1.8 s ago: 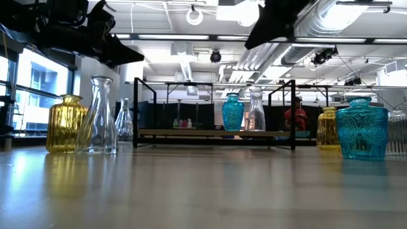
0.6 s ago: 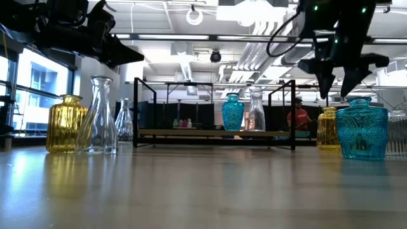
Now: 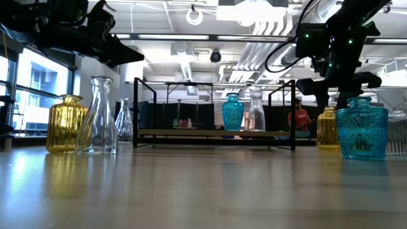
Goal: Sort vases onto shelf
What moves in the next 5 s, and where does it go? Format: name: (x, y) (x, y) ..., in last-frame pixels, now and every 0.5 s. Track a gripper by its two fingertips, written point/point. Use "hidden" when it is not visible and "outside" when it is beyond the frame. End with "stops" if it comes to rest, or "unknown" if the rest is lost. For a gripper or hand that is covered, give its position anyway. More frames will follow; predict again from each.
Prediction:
yellow ribbed glass vase: (329, 128) (306, 99) (283, 69) (261, 39) (228, 73) (201, 102) (205, 111) (210, 113) stops
robot's right gripper: (320, 113)/(335, 111) (323, 111)/(332, 110) (319, 59)/(327, 57) (255, 23)/(261, 23) (206, 58)/(212, 58) (196, 87)/(202, 87) (202, 98)/(208, 97) (201, 95)/(212, 92) (199, 81)/(204, 79) (209, 114)/(209, 114) (207, 113)/(207, 113)

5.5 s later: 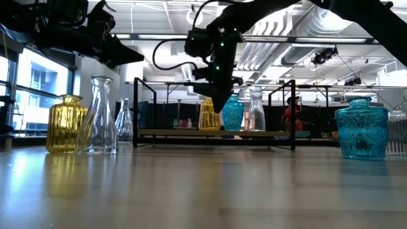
robot's left gripper: (144, 58)/(144, 58) (144, 58)/(144, 58) (144, 58)/(144, 58) (144, 58)/(144, 58) (143, 59)/(143, 59) (142, 51)/(142, 51) (142, 53)/(142, 53) (141, 53)/(141, 53) (141, 54)/(141, 53) (134, 54)/(134, 54) (118, 80)/(122, 80)
robot's right gripper: (216, 113)/(216, 113) (211, 111)/(211, 111) (208, 110)/(208, 110) (204, 107)/(204, 107) (172, 86)/(172, 86) (203, 110)/(203, 110) (208, 112)/(208, 112) (206, 111)/(206, 111) (206, 110)/(206, 110) (200, 75)/(200, 75) (221, 49)/(221, 49)

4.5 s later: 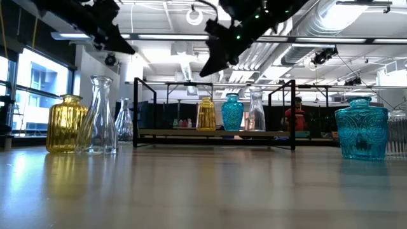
clear faceted teardrop vase: (125, 121) (125, 121) (125, 121) (125, 121) (125, 121) (126, 121) (125, 121) (125, 121) (124, 122) (116, 100) (144, 56)
robot's left gripper: (134, 54)/(134, 54) (118, 80)/(122, 80) (117, 91)/(127, 90) (120, 94)/(130, 93) (125, 94)/(134, 93) (126, 96)/(135, 95) (116, 98)/(126, 98) (123, 107)/(131, 107) (127, 106)/(130, 106) (118, 82)/(122, 82) (142, 33)/(145, 32)
robot's right gripper: (200, 75)/(200, 75) (221, 49)/(221, 49) (232, 54)/(232, 54) stops

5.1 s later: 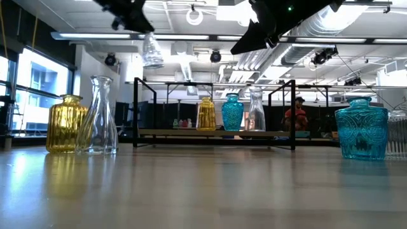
clear faceted teardrop vase: (151, 49) (179, 83) (179, 103) (178, 109) (180, 109) (181, 110) (182, 111) (179, 99) (177, 95) (181, 94) (181, 107)
robot's left gripper: (151, 32)/(154, 31) (181, 68)/(184, 67) (184, 89)/(187, 88) (180, 94)/(183, 94) (182, 92)/(185, 92) (183, 96)/(187, 96) (181, 96)/(187, 96) (179, 84)/(185, 84) (184, 75)/(187, 75) (190, 75)/(193, 74) (187, 87)/(191, 86)

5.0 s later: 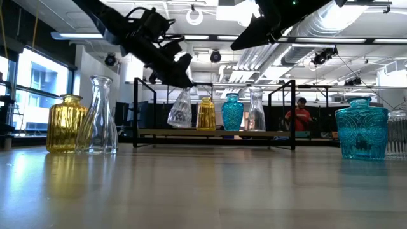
robot's left gripper: (187, 87)/(191, 86) (185, 89)/(191, 88) (180, 83)/(188, 82) (196, 78)/(199, 76) (200, 97)/(200, 97) (191, 100)/(191, 100) (185, 101)/(185, 101) (187, 100)/(187, 100) (183, 102)/(183, 102) (186, 76)/(186, 76) (165, 44)/(165, 44)
robot's right gripper: (231, 48)/(231, 48) (231, 48)/(231, 48) (231, 48)/(231, 48) (231, 48)/(231, 48) (231, 48)/(231, 48) (231, 48)/(231, 48) (231, 48)/(231, 48) (232, 48)/(232, 48) (232, 48)/(232, 48) (232, 49)/(232, 49) (226, 34)/(226, 34)

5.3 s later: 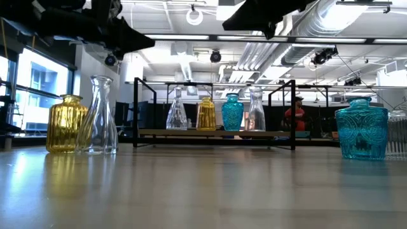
clear flared glass vase: (99, 116) (99, 116) (99, 116) (110, 105) (121, 94) (133, 83) (151, 94) (170, 105) (174, 108) stops
robot's left gripper: (155, 44)/(155, 44) (147, 53)/(147, 53) (144, 60)/(144, 60) (144, 61)/(144, 61) (143, 59)/(143, 59) (136, 52)/(136, 52) (130, 46)/(130, 46) stops
robot's right gripper: (223, 27)/(224, 28) (185, 36)/(192, 45) (109, 54)/(131, 68) (89, 74)/(113, 86) (86, 87)/(99, 93) (124, 60)/(130, 62) (154, 74)/(159, 74) (162, 92)/(167, 92) (166, 95)/(170, 95) (165, 95)/(174, 96) (166, 86)/(176, 86)

